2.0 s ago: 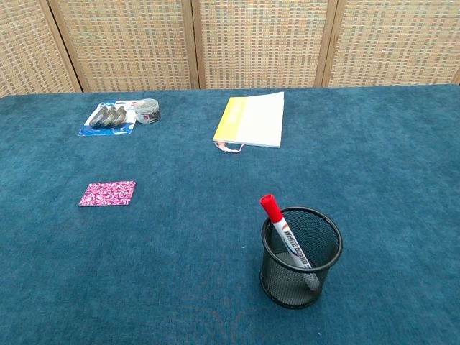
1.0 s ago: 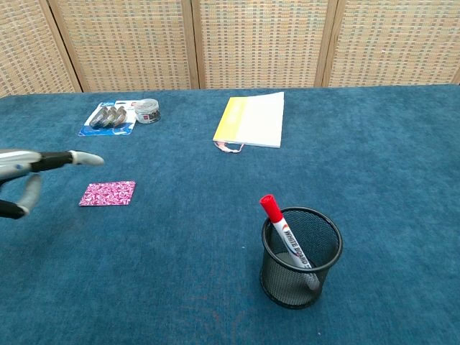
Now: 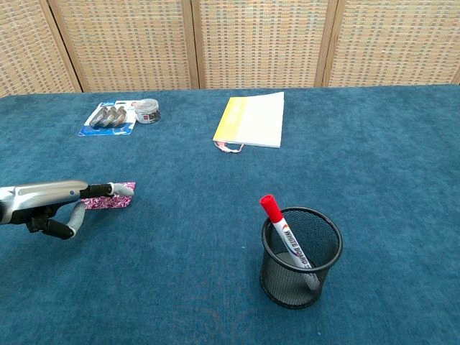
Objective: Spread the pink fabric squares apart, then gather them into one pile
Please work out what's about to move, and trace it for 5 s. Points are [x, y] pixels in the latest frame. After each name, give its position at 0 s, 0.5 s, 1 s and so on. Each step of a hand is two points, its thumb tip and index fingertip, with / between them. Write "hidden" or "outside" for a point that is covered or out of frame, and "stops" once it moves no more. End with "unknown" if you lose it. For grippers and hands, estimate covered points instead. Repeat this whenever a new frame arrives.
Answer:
pink patterned square: [107, 196] [96, 213] [88, 231] [89, 251] [88, 259] stops
pink patterned square: [107, 195] [98, 211] [97, 214] [97, 214] [97, 214] [99, 215] [105, 217] [117, 220] [122, 219] stops
left robot hand: [82, 203]/[134, 193] [66, 228]/[125, 217] [55, 247]/[119, 236] [46, 268]/[119, 259] [50, 240]/[120, 228] [61, 220]/[123, 208] [72, 230]/[132, 221] [82, 232]/[143, 222] [74, 249]/[131, 195] [53, 262]/[104, 192] [57, 259]/[101, 209]

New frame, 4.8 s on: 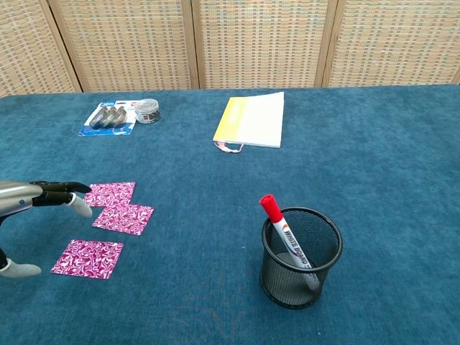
pink patterned square: [123, 218] [123, 218] [123, 218] [122, 219] [121, 215] [116, 210] [96, 219] [84, 237] [87, 252] [91, 257] [93, 257]
left robot hand: [41, 270]/[91, 215] [81, 242]/[117, 201] [105, 232]/[132, 199] [112, 233]/[136, 204] [112, 228]/[135, 201] [106, 222]/[128, 196] [86, 233]/[108, 205] [73, 251]/[97, 220] [76, 267]/[100, 233] [78, 273]/[108, 233] [81, 259]/[114, 214]

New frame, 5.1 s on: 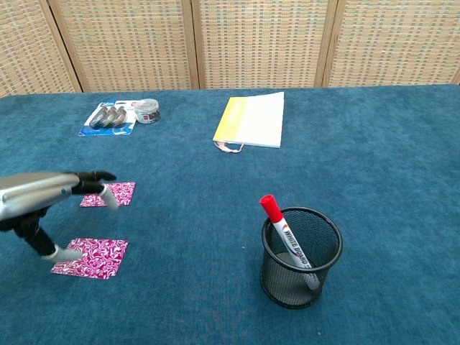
pink patterned square: [108, 194] [108, 194] [108, 194] [108, 194] [108, 194] [108, 194] [107, 192] [106, 187] [108, 188] [106, 211] [96, 233]
left robot hand: [82, 254]/[116, 208] [87, 197]/[105, 160] [103, 210]/[118, 176] [105, 211]/[116, 182] [105, 209]/[116, 183] [105, 208]/[115, 182] [104, 206]/[111, 181] [100, 197]/[109, 176] [100, 198]/[110, 177] [96, 222]/[112, 197] [85, 246]/[104, 217]

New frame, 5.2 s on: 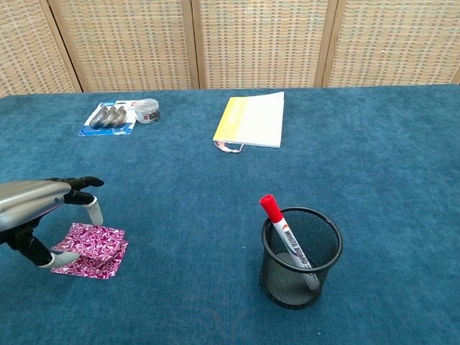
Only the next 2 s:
pink patterned square: [90, 241] [93, 254] [91, 259] stops
left robot hand: [79, 256]/[98, 225] [83, 268]/[103, 236] [78, 276]/[99, 239] [78, 275]/[103, 234] [70, 252]/[110, 178]

